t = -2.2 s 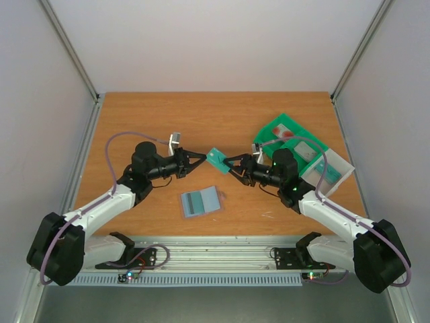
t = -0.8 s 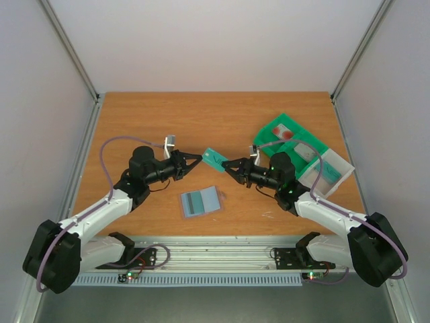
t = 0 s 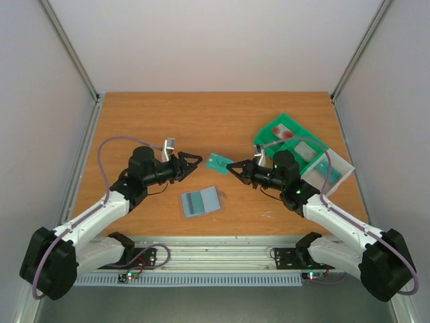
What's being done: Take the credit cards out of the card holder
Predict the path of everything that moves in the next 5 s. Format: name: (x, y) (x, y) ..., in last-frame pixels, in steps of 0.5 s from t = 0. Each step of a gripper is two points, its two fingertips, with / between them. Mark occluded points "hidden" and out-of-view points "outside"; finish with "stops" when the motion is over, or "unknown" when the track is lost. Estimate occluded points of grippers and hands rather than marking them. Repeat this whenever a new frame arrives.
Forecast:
teal credit card: (219, 164) (245, 163) (286, 157) (313, 158) (326, 161) stops
robot's left gripper: (196, 165)/(201, 159) (185, 168)/(200, 163) (182, 177)/(198, 175) (183, 181)/(199, 180) (183, 187)/(199, 185) (183, 190)/(199, 187) (187, 185)/(203, 181) (187, 177)/(204, 174) (187, 177)/(204, 171) stops
robot's right gripper: (227, 168)/(227, 168) (249, 161)/(249, 161) (293, 156)/(293, 156) (315, 156)/(315, 156) (328, 158)/(328, 158) (335, 161)/(335, 161) (334, 158)/(334, 158) (334, 164)/(334, 164) (331, 159)/(331, 159) (331, 157)/(332, 158) (334, 158)/(338, 160)

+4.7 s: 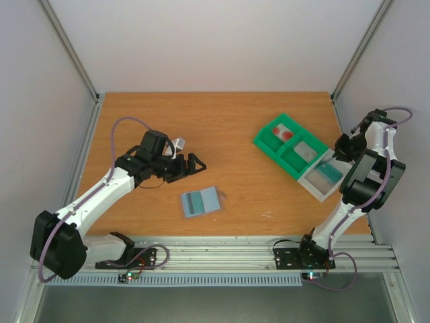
teal credit card: (325, 161) (326, 162) (326, 165) (327, 168) (327, 170) stops
robot's left gripper: (188, 174)/(205, 168) (186, 175)/(204, 169) (183, 177)/(201, 172) (179, 181)/(198, 176) (178, 182)/(197, 177) (173, 187)/(192, 183) (175, 196)/(191, 191) (182, 197)/(195, 191) (185, 192)/(197, 186) (183, 194)/(194, 188) (183, 198)/(192, 192)
robot's right gripper: (333, 157)/(336, 158) (334, 160)/(339, 162) (333, 155)/(338, 157) (330, 161)/(334, 162) (332, 164)/(336, 165) (311, 136)/(319, 137) (261, 149)/(268, 149) (223, 176)/(229, 174) (211, 185)/(217, 183) (203, 193)/(207, 192) (200, 198)/(204, 197)

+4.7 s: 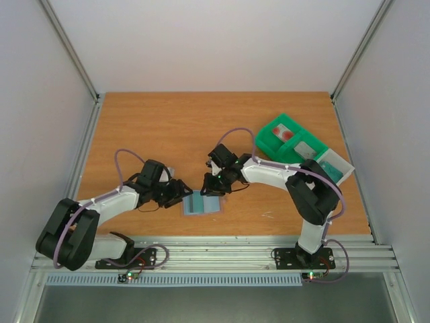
teal credit card: (196, 202) (195, 202) (194, 202) (193, 202) (194, 202) (194, 201) (194, 201) (196, 201) (198, 201) (202, 201) (208, 201)
robot's left gripper: (182, 199)/(192, 192) (184, 197)/(192, 191) (185, 197)/(192, 191) (185, 198)/(193, 193) (184, 197)/(192, 192) (185, 197)/(192, 192) (188, 196)/(193, 192) (191, 194)/(196, 189) (195, 194)/(200, 190) (201, 193)/(205, 188) (202, 193)/(207, 189)
robot's right gripper: (201, 195)/(205, 194) (200, 200)/(203, 199) (201, 200)/(201, 200) (200, 200)/(200, 200) (200, 200)/(200, 200) (200, 200)/(200, 200) (200, 200)/(200, 200) (199, 200)/(201, 200) (202, 198)/(204, 198) (212, 189)/(214, 188) (217, 187)/(220, 186)

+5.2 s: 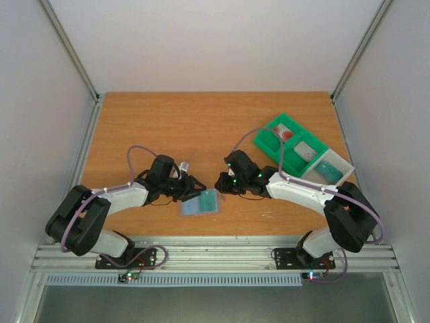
teal credit card: (208, 201) (207, 201) (206, 201) (203, 201) (199, 201) (195, 201) (189, 196) (190, 183) (191, 180) (192, 181) (193, 189)
robot's left gripper: (201, 193)/(206, 189) (196, 196)/(202, 193) (196, 199)/(201, 196) (200, 197)/(201, 197) (200, 196)/(200, 196) (189, 196)/(189, 196) (182, 194)/(182, 194) (183, 179)/(183, 179) (186, 175)/(186, 175) (184, 174)/(189, 171) (188, 182)/(190, 182)
robot's right gripper: (216, 187)/(219, 186) (212, 197)/(215, 196) (212, 200)/(213, 200) (212, 200)/(212, 200) (212, 200)/(213, 200) (213, 199)/(213, 199) (212, 197)/(217, 196) (195, 185)/(202, 184) (197, 183)/(198, 183) (197, 185)/(197, 185) (199, 195)/(199, 195)

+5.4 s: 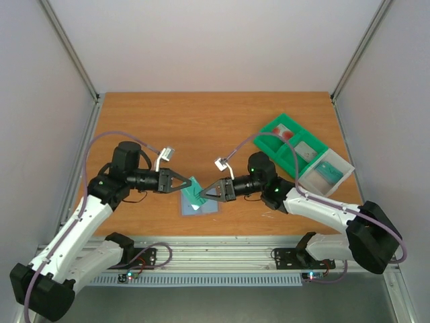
teal credit card: (194, 192) (194, 178) (193, 165) (194, 165) (195, 167) (222, 163) (249, 158) (279, 155) (319, 161) (326, 161) (326, 160)
robot's left gripper: (190, 183)/(190, 183) (188, 165)/(188, 165) (184, 159)/(184, 159) (185, 159)/(185, 159) (181, 164)/(186, 159) (169, 167)/(183, 161) (167, 173)/(184, 169) (167, 178)/(185, 175) (170, 180)/(187, 178) (175, 183)/(191, 181) (175, 183)/(191, 181)
robot's right gripper: (201, 197)/(201, 194) (203, 182)/(206, 180) (203, 175)/(205, 174) (202, 172)/(202, 172) (204, 172)/(204, 172) (219, 167)/(219, 167) (242, 162)/(242, 162) (281, 157)/(281, 157) (317, 160)/(317, 160) (335, 160)/(335, 160) (334, 157)/(334, 157)

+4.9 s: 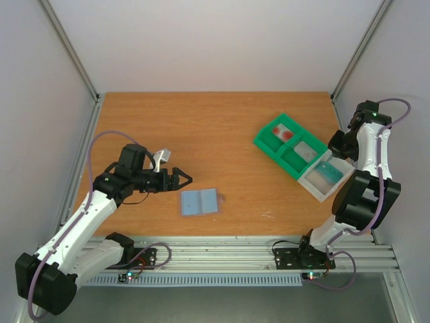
teal credit card: (327, 160) (324, 160) (324, 163) (324, 165) (327, 168) stops
robot's left gripper: (175, 183)/(191, 181) (175, 183)/(191, 181) (175, 183)/(191, 181) (175, 183)/(191, 181) (174, 183)/(191, 181) (173, 182)/(190, 180) (168, 183)/(186, 180) (174, 189)/(185, 185) (179, 195)/(188, 191) (180, 197)/(189, 193) (183, 198)/(189, 195)
robot's right gripper: (334, 156)/(334, 156) (330, 158)/(330, 158) (327, 159)/(327, 159) (329, 164)/(332, 165) (337, 169)/(341, 169) (336, 168)/(342, 169) (317, 149)/(326, 150) (265, 155)/(274, 155) (223, 181)/(232, 179) (217, 192)/(224, 191) (216, 198)/(222, 197)

